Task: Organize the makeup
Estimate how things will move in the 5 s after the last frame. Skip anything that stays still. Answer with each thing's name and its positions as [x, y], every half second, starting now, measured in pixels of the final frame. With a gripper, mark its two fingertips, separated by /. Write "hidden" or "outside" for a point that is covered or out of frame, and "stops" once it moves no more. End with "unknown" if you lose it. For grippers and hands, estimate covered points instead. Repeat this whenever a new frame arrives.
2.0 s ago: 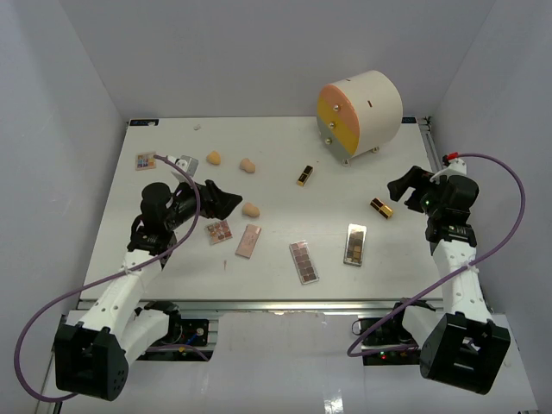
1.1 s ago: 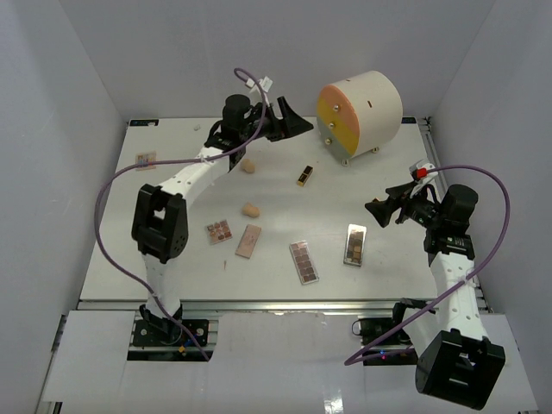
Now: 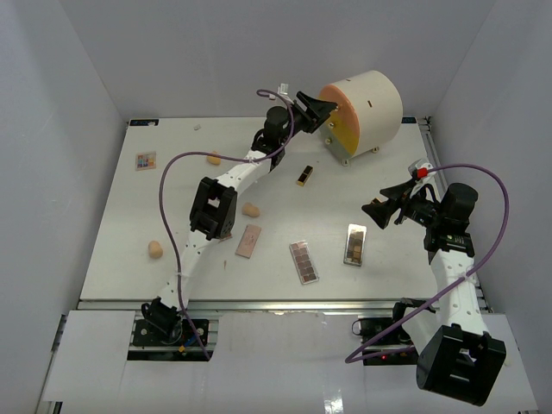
orange drawer: [350, 109] [350, 109] [350, 109] [350, 109] [350, 109] [350, 109] [344, 114] [332, 122] stops
robot's left gripper: [329, 114]/[336, 104] [332, 115]/[335, 107] [336, 114]/[339, 107] [334, 110]/[337, 104] [335, 108]/[336, 104] [335, 109]/[336, 106] [329, 117]/[330, 114] [313, 128]/[314, 125] [314, 135]/[319, 124] [283, 134]/[292, 123] [222, 152]/[245, 158]
robot's right gripper: [363, 205]/[380, 190] [363, 205]/[380, 190] [363, 204]/[380, 190] [362, 204]/[379, 190] [362, 204]/[379, 189] [362, 204]/[379, 189] [362, 205]/[378, 190] [361, 206]/[377, 191] [361, 207]/[376, 192] [360, 209]/[376, 193] [344, 215]/[362, 199]

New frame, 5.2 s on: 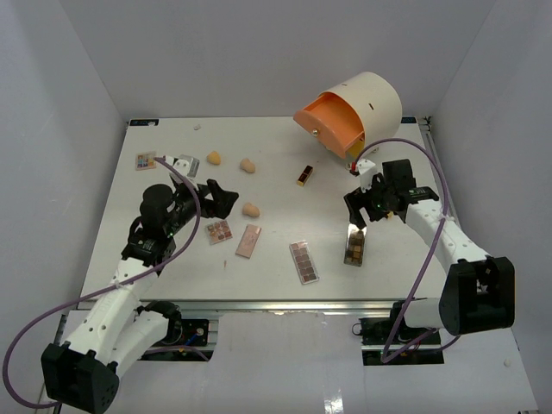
black and gold lipstick: [381, 208] [381, 208] [382, 207] [384, 205] [363, 164] [340, 126] [336, 131] stops
robot's left gripper: [213, 186]/[237, 193] [207, 192]/[232, 198] [207, 192]/[232, 199] [207, 192]/[232, 199] [208, 193]/[234, 200] [210, 195]/[235, 202] [216, 196]/[239, 204] [263, 209]/[278, 216] [290, 182]/[310, 188] [299, 174]/[309, 178] [292, 184]/[298, 186]
robot's right gripper: [350, 221]/[370, 206] [369, 222]/[389, 205] [374, 211]/[386, 202] [378, 205]/[383, 201] [348, 127]/[353, 122] [329, 119]/[335, 115] [328, 119]/[342, 108] [351, 163]/[363, 145] [363, 201]/[373, 185] stops

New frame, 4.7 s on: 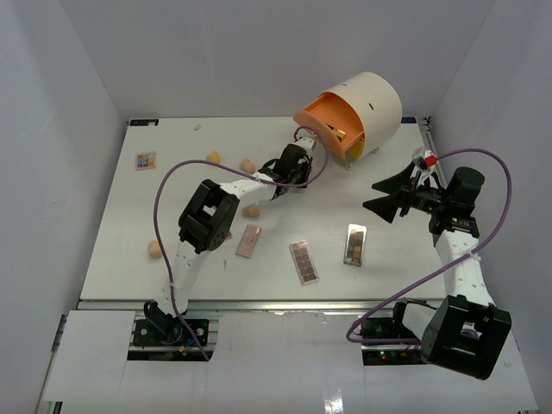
black and gold lipstick: [305, 175] [298, 187] [315, 197] [325, 206] [326, 202] [335, 154] [339, 111] [332, 115] [337, 120] hidden [344, 114]
robot's left gripper: [300, 176]/[306, 178] [291, 186]/[297, 188] [309, 200]/[313, 202] [320, 207]/[321, 210] [321, 208]/[322, 211] [289, 181]/[302, 188] [240, 194]/[263, 205] [232, 193]/[257, 206] [232, 193]/[256, 205] [228, 192]/[254, 204] [227, 192]/[253, 204]
robot's right gripper: [363, 202]/[372, 185] [363, 201]/[372, 185] [344, 206]/[349, 193] [333, 208]/[334, 193] [324, 203]/[323, 198] [336, 150]/[337, 144] [334, 110]/[340, 106] [327, 109]/[340, 100] [327, 109]/[336, 99] [294, 157]/[295, 156] [307, 143]/[324, 127]

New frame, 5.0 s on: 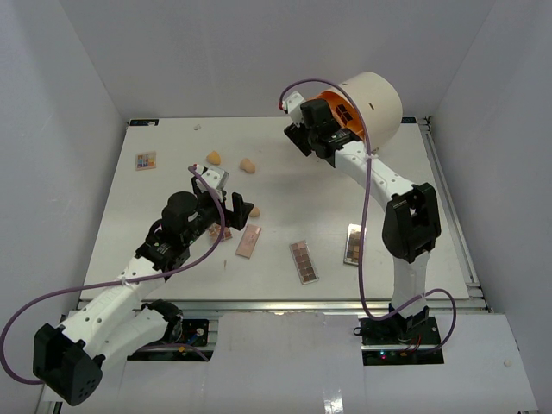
orange drawer: [338, 118] [352, 110] [352, 110] [352, 110] [352, 110] [352, 110] [351, 112] [350, 113] [349, 116] stops
yellow drawer: hidden hidden [349, 129] [349, 129] [349, 129] [349, 129] [348, 130] [344, 134] [334, 141] stops
robot's left gripper: [227, 192]/[253, 204] [228, 192]/[253, 204] [255, 191]/[275, 203] [307, 156]/[323, 155] [327, 146]/[339, 141] [333, 130]/[341, 124] [336, 129]/[339, 126] [327, 140]/[329, 138] [318, 148]/[320, 146] [313, 152]/[320, 145] [277, 163]/[289, 157]
robot's right gripper: [308, 141]/[326, 125] [325, 129]/[348, 111] [313, 168]/[325, 143] [355, 191]/[364, 177] [375, 178]/[384, 168] [379, 176]/[389, 166] [379, 176]/[389, 167] [379, 178]/[389, 169] [379, 178]/[389, 170] [379, 179]/[389, 170] [368, 185]/[382, 174]

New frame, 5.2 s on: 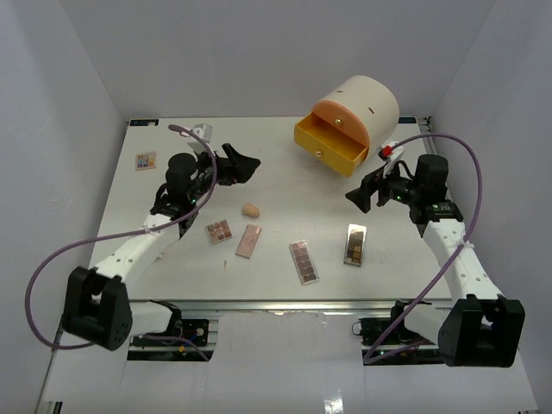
robot's left gripper: [240, 161]/[260, 161] [199, 187]/[227, 196] [197, 188]/[225, 197] [197, 188]/[225, 197] [197, 188]/[225, 198] [197, 188]/[225, 198] [198, 188]/[225, 198] [199, 189]/[226, 198] [198, 191]/[226, 200] [198, 191]/[226, 200] [206, 193]/[232, 204]
robot's right gripper: [347, 193]/[365, 177] [347, 220]/[369, 206] [348, 244]/[369, 230] [341, 247]/[364, 239] [344, 251]/[368, 244] [347, 249]/[363, 244] [329, 237]/[341, 226] [322, 149]/[334, 132] [332, 129]/[344, 114] [330, 143]/[345, 123] [317, 157]/[333, 132]

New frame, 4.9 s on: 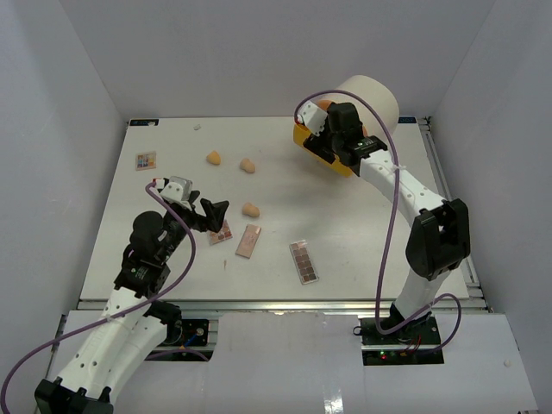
slim pink palette: [248, 241] [248, 241] [248, 241] [248, 241] [251, 238] [298, 173] [322, 122] [326, 117] [340, 137] stops
robot's left gripper: [201, 191]/[228, 201] [231, 214]/[252, 220] [236, 234]/[261, 242] [240, 232]/[260, 239] [245, 236]/[259, 240] [293, 165]/[305, 166] [320, 120]/[327, 113] [319, 116]/[326, 107] [317, 118]/[330, 101] [290, 120]/[312, 115] [210, 200]/[236, 207]
robot's right gripper: [327, 147]/[344, 124] [316, 227]/[321, 202] [330, 225]/[336, 203] [331, 225]/[336, 202] [333, 223]/[338, 201] [341, 218]/[348, 196] [346, 213]/[354, 192] [346, 214]/[354, 193] [347, 214]/[355, 193] [346, 215]/[354, 195] [299, 255]/[311, 235]

